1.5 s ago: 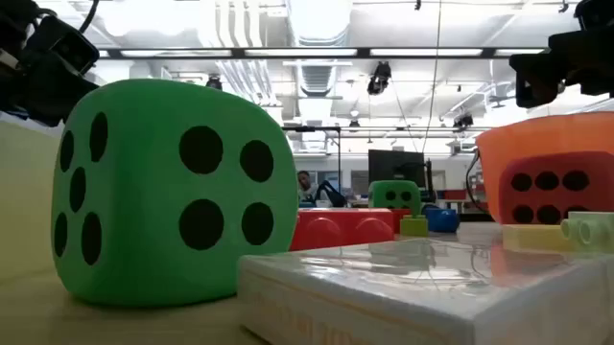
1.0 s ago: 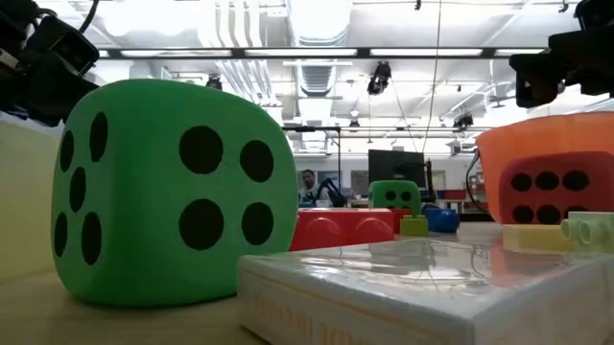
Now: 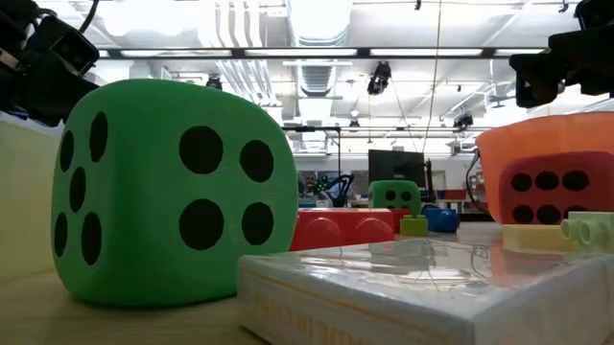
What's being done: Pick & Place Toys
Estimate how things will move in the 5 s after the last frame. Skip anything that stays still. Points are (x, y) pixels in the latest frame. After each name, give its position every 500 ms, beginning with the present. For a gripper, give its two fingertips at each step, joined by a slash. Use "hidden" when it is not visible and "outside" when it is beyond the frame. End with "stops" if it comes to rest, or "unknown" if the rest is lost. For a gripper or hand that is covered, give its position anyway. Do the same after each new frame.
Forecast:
robot's left gripper: (131, 115)/(119, 105) (131, 115)/(119, 105) (131, 115)/(119, 105) (153, 77)/(145, 66) (170, 47)/(168, 34) (176, 26)/(176, 10) (180, 37)/(181, 22) stops
robot's right gripper: (547, 57)/(511, 73) (546, 25)/(511, 43) (490, 28)/(479, 54) outside/(452, 25) (408, 23)/(409, 43) (365, 42)/(368, 61) (379, 88)/(380, 97) (386, 123)/(385, 126) (388, 126)/(384, 126) (380, 124)/(379, 125) (394, 137)/(393, 135)

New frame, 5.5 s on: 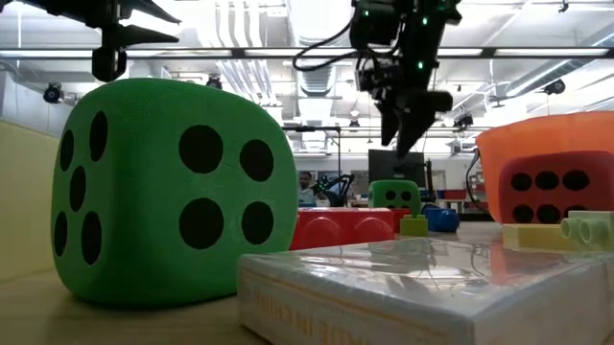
green foam die: (394, 204) (394, 204) (394, 204) (394, 204) (394, 204) (394, 203) (394, 203) (395, 193) (388, 150) (354, 99) (307, 54)
robot's left gripper: (180, 39)/(183, 24) (180, 39)/(182, 24) (180, 39)/(182, 24) (180, 39)/(182, 24) (180, 39)/(182, 24) (180, 39)/(182, 24) (179, 40)/(182, 25) (179, 40)/(182, 25) (185, 27)/(187, 11) (197, 56)/(207, 24) (224, 60)/(236, 24)
robot's right gripper: (400, 165)/(386, 153) (395, 185)/(383, 166) (403, 206)/(388, 184) (393, 205)/(381, 182) (403, 214)/(389, 190) (397, 209)/(388, 191) (399, 206)/(395, 198) (399, 193)/(399, 188) (394, 144)/(396, 144) (371, 75)/(372, 78) (318, 40)/(319, 44)

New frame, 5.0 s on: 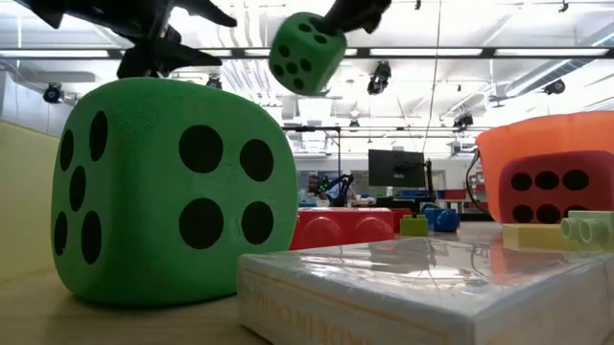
green foam die: (307, 54) (275, 34) (272, 21) (272, 10) (271, 5) (251, 8) (219, 15) (194, 33) (181, 68) hidden hidden
robot's left gripper: (224, 60)/(236, 24) (247, 46)/(254, 10) (253, 33)/outside (254, 10)/outside (253, 7)/outside outside (203, 12)/(205, 3) (166, 27)/(170, 21) (160, 53)/(164, 49) (159, 79)/(164, 77) (163, 103)/(167, 103)
robot's right gripper: (318, 40)/(319, 44) (290, 17)/(292, 22) (278, 7)/(280, 12) outside/(274, 4) outside/(280, 4) outside outside/(320, 3) outside/(325, 4) outside/(327, 5) outside/(343, 6) outside/(355, 8)

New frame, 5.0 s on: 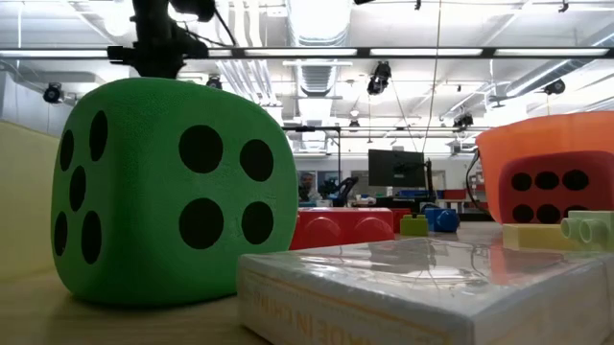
robot's left gripper: (163, 104)/(167, 104) (169, 124)/(172, 124) (171, 139)/(175, 139) (189, 148)/(192, 148) (189, 161)/(191, 161) (180, 172)/(181, 172) (185, 178)/(186, 178) (187, 179)/(191, 179) (186, 179)/(204, 179) (192, 174)/(216, 171) (195, 168)/(219, 164)
robot's right gripper: outside/(356, 9) outside/(357, 18) outside/(357, 17) outside/(357, 18) outside/(361, 23) stops

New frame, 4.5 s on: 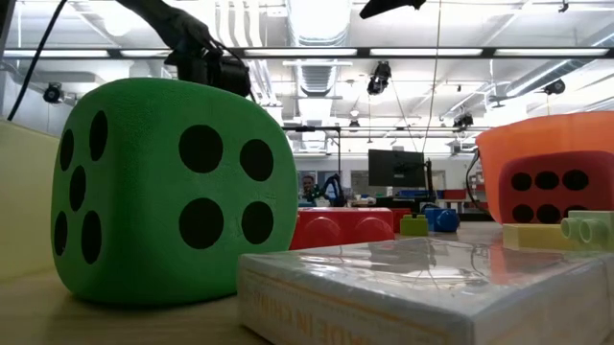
lime green toy brick: (413, 226) (413, 226) (413, 226) (413, 226) (413, 226) (414, 226) (417, 226) (419, 226) (424, 226) (430, 227) (435, 227)
robot's left gripper: (192, 174)/(216, 171) (195, 170)/(219, 165) (199, 105)/(218, 90) (185, 44)/(197, 16) (172, 22)/outside stops
robot's right gripper: outside/(362, 23) outside/(362, 23) (363, 45)/(369, 62) (375, 110)/(355, 118) (395, 191)/(375, 189) (401, 216)/(387, 211) (404, 228)/(390, 222) (405, 227)/(392, 221) (408, 228)/(393, 223) (433, 230)/(402, 219) (433, 240)/(407, 232)

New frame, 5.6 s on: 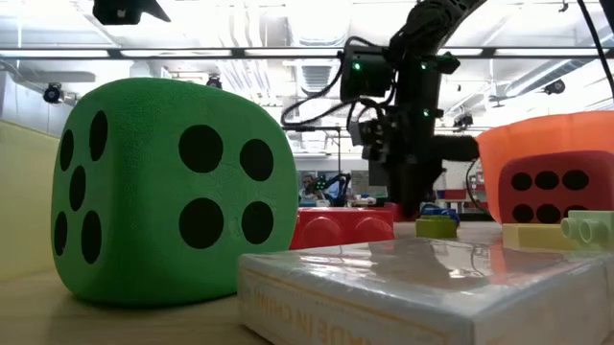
small red toy brick: (397, 211) (361, 133) (325, 55) (302, 7) (299, 2) hidden hidden hidden hidden (24, 91) (35, 132)
robot's left gripper: (172, 22)/outside (221, 2)/outside (268, 18)/outside (284, 21)/outside (288, 17)/outside outside outside outside (108, 12)/outside (38, 84)/(43, 79) (40, 164)/(50, 164)
robot's right gripper: (404, 222)/(396, 219) (331, 94)/(333, 97) (303, 24)/(307, 30) (295, 8)/(299, 16) outside/(292, 6) outside/(294, 10) outside/(297, 11) (302, 1)/(308, 26) outside/(310, 27) stops

